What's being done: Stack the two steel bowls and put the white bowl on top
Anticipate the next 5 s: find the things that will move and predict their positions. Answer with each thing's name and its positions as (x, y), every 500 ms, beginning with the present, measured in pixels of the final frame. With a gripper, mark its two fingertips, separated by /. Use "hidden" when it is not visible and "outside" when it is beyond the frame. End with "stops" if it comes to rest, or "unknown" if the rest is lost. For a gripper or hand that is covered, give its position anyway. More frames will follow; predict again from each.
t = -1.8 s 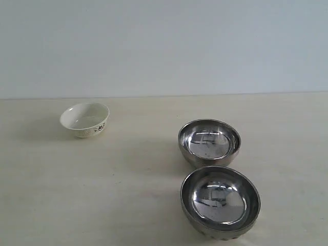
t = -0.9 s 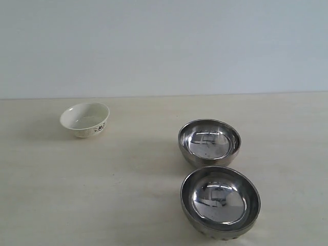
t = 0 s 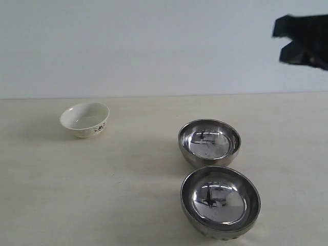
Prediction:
smooth steel bowl: (209, 143) (209, 143) (208, 143) (191, 139) (143, 152) (126, 190) (127, 190) (127, 188) (127, 191) stops
robot's right gripper: (280, 57)/(285, 58) (231, 118)/(252, 122) (226, 141)/(246, 143) (227, 128)/(227, 128) (153, 146)/(154, 146) (152, 180)/(152, 180) (152, 180)/(153, 180) (152, 176)/(152, 176) (152, 179)/(153, 179) (152, 181)/(153, 181) (153, 182)/(154, 182)

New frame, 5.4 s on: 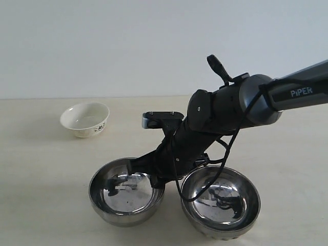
steel bowl with dimpled base: (220, 202) (223, 204) (225, 205) (225, 205) (225, 204) (223, 203) (223, 202) (221, 194) (219, 184) (208, 165) (179, 139)
robot's right gripper: (153, 183)/(154, 183) (150, 185)/(158, 183) (146, 185)/(162, 182) (173, 146)/(190, 143) (231, 184)/(248, 181) (240, 187)/(257, 183) (239, 199)/(257, 196) (247, 198)/(249, 197) (245, 191)/(246, 191) (241, 157)/(241, 157) (213, 139)/(213, 139)

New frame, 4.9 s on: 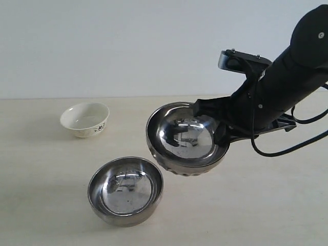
smooth steel bowl: (126, 192) (126, 192) (127, 194) (129, 196) (131, 199) (128, 200) (126, 201) stops
steel bowl with dimpled base: (188, 139) (143, 139) (140, 154) (136, 169) (133, 184) (129, 189) (125, 194) stops
robot's right gripper: (217, 140)/(217, 141) (174, 138)/(175, 138) (155, 173)/(155, 173) (157, 176)/(157, 176) (163, 177)/(164, 177) (158, 180)/(167, 179) (149, 183)/(160, 182) (150, 166)/(161, 165) (141, 130)/(152, 129) (154, 117)/(155, 117) (190, 87)/(190, 87)

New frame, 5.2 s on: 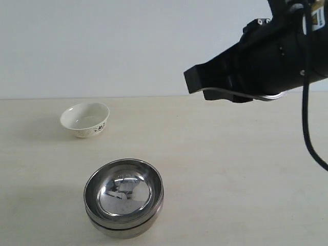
white ceramic bowl: (85, 120) (85, 120) (85, 120) (85, 120) (85, 120) (85, 120) (85, 120) (85, 120) (83, 107) (90, 117) (104, 150)
robot's left gripper: outside outside outside outside outside (32, 90)/(34, 90) (51, 113)/(73, 108) (63, 129)/(82, 123) (72, 121)/(74, 121) (62, 90)/(64, 89) (101, 146)/(103, 146)
robot's right gripper: (206, 88)/(206, 88) (220, 108)/(220, 108) (203, 96)/(203, 96) (210, 81)/(210, 81) (235, 85)/(235, 85) (237, 109)/(238, 109) (240, 122)/(240, 122) (240, 121)/(240, 121) (239, 121)/(239, 121) (238, 126)/(238, 126) (240, 135)/(240, 135)

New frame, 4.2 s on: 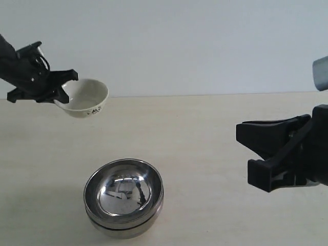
white ceramic bowl: (81, 98) (96, 130) (110, 163) (120, 184) (121, 192) (122, 193) (120, 194) (117, 194) stops
robot's left gripper: (68, 102)/(69, 101) (76, 101)/(78, 101) (104, 171)/(106, 171) (104, 180)/(106, 180) (105, 184)/(107, 184) (102, 180)/(113, 180) (103, 175)/(114, 176) (85, 178)/(97, 180) (81, 176)/(93, 178) (81, 182)/(88, 183) (84, 182)/(86, 183)
robot's right gripper: (239, 130)/(239, 130) (238, 125)/(238, 125) (241, 139)/(241, 139) (243, 148)/(243, 148) (243, 148)/(243, 148) (243, 149)/(243, 149) (244, 151)/(244, 151) (244, 151)/(244, 151) (244, 152)/(244, 152) stops

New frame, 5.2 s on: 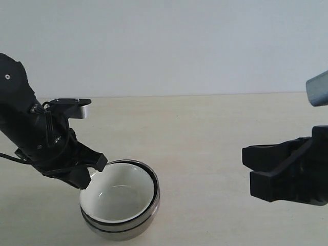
robot's left gripper: (85, 185)/(86, 185) (86, 185)/(88, 186) (89, 182)/(91, 182) (90, 184)/(92, 185) (88, 188)/(89, 188) (76, 148)/(78, 149) (24, 140)/(26, 139) (5, 136)/(7, 136) outside outside outside
robot's right gripper: (245, 155)/(245, 155) (245, 155)/(245, 155) (245, 155)/(245, 155) (245, 155)/(245, 155) (246, 158)/(246, 158) (244, 153)/(245, 153) (245, 154)/(245, 154) (247, 162)/(247, 162) stops

